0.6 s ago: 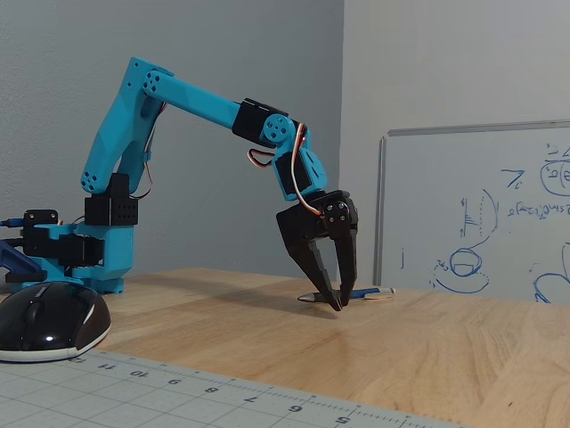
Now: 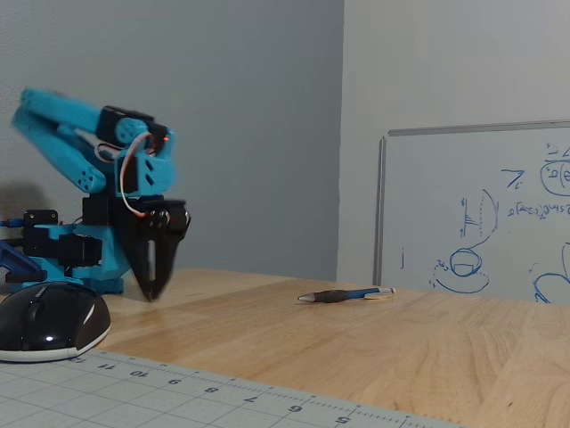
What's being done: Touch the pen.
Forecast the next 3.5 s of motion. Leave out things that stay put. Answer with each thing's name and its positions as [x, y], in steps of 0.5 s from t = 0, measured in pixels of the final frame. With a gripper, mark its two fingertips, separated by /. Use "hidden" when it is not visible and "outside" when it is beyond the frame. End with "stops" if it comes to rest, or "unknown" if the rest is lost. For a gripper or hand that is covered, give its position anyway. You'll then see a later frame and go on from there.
gripper: [145, 303]/[145, 303] [185, 291]/[185, 291] [240, 250]/[240, 250] [326, 255]/[326, 255] [349, 281]/[349, 281] [348, 292]/[349, 292] stops

